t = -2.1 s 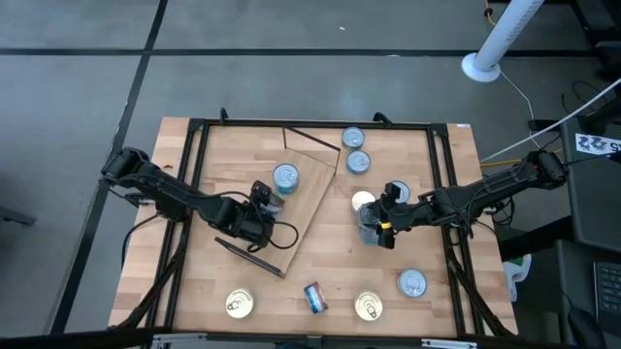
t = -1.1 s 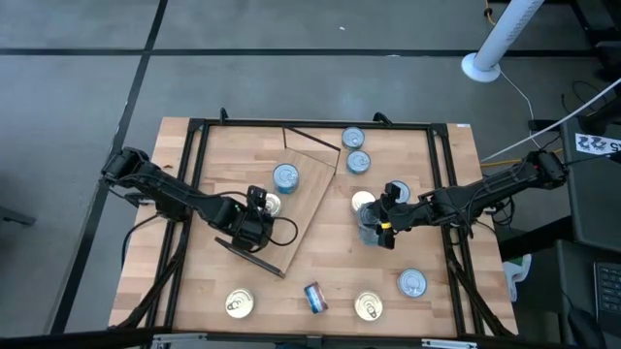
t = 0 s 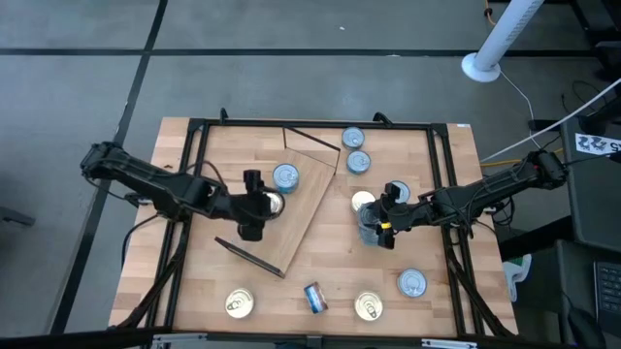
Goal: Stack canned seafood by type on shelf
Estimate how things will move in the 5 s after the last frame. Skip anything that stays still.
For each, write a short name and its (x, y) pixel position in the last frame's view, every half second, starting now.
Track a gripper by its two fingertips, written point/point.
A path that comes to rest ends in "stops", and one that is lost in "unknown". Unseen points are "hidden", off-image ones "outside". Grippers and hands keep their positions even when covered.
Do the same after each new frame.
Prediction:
robot's left gripper: (278, 194)/(277, 213) (297, 196)/(297, 217) (293, 194)/(294, 216) (286, 193)/(287, 214) (287, 193)/(288, 214) (288, 180)/(290, 200) (286, 164)/(291, 183) (281, 155)/(287, 173) stops
robot's right gripper: (364, 225)/(367, 209) (364, 225)/(367, 209) (354, 232)/(356, 216) (354, 231)/(355, 216) (371, 220)/(374, 204) (373, 195)/(377, 180) (366, 159)/(374, 150) (366, 157)/(375, 152) (363, 159)/(372, 154) (360, 159)/(369, 154) (358, 153)/(367, 149)

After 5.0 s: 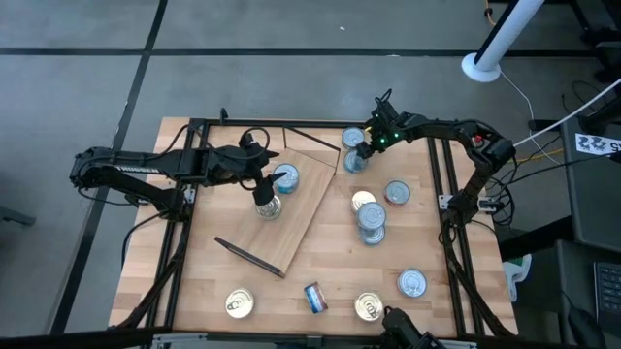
robot's right gripper: (358, 153)/(367, 149) (360, 154)/(367, 151) (362, 154)/(363, 154) (362, 154)/(362, 154) (361, 153)/(361, 153) (363, 153)/(363, 153) (363, 153)/(363, 153) (370, 146)/(370, 146) stops

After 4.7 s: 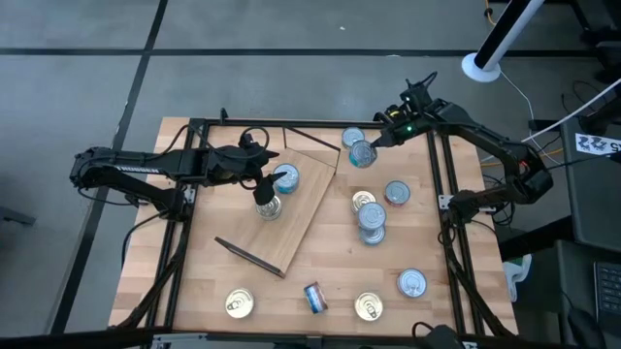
blue can with silver lid: (363, 154) (357, 163) (339, 171) (326, 170) (321, 169) (310, 172) (300, 174) (299, 169) (298, 169) (294, 170) (289, 170)
robot's left gripper: (280, 156)/(287, 173) (281, 155)/(287, 173) (281, 155)/(287, 173) (280, 155)/(287, 172) (278, 145)/(285, 162) (274, 134)/(282, 152) stops
robot's right gripper: (372, 145)/(372, 145) (366, 153)/(366, 153) (347, 162)/(347, 162) (337, 160)/(337, 160) (336, 162)/(336, 162) (321, 170)/(321, 170) (313, 171)/(313, 171) (313, 165)/(313, 165) (313, 168)/(313, 168) (302, 168)/(302, 168) (303, 165)/(303, 165)

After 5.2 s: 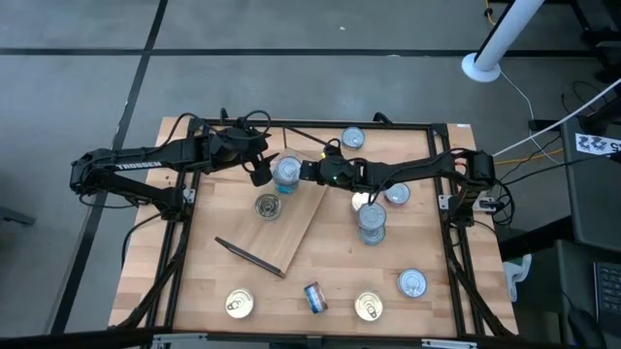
robot's left gripper: (272, 136)/(279, 153) (272, 136)/(279, 153) (272, 136)/(279, 154) (270, 138)/(277, 155) (269, 140)/(276, 157) (275, 159)/(279, 178) (289, 190)/(287, 212) (325, 220)/(318, 243) (344, 260)/(330, 278) (330, 277)/(314, 291) (326, 297)/(308, 309)
robot's right gripper: (303, 167)/(303, 167) (300, 169)/(300, 169) (299, 167)/(301, 168) (300, 168)/(304, 168) (303, 163)/(308, 163) (316, 152)/(321, 150) (340, 152)/(345, 148) (356, 152)/(361, 147) (365, 160)/(370, 154) stops

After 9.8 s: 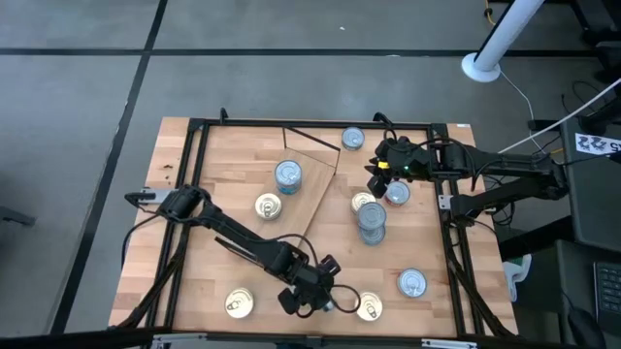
blue and red labelled can: (324, 296) (341, 276) (338, 243) (327, 232) (301, 213) (295, 207) (271, 193) (261, 190) (268, 199) stops
robot's left gripper: (329, 289)/(318, 297) (346, 265)/(337, 275) (338, 230)/(330, 239) (328, 221)/(320, 230) (301, 204)/(295, 214) (294, 198)/(290, 210) (279, 178)/(278, 192) (256, 180)/(256, 192) (266, 185)/(265, 197) (266, 188)/(264, 201) (268, 191)/(265, 203)
robot's right gripper: (366, 167)/(370, 161) (377, 159)/(381, 154) (388, 154)/(391, 149) stops

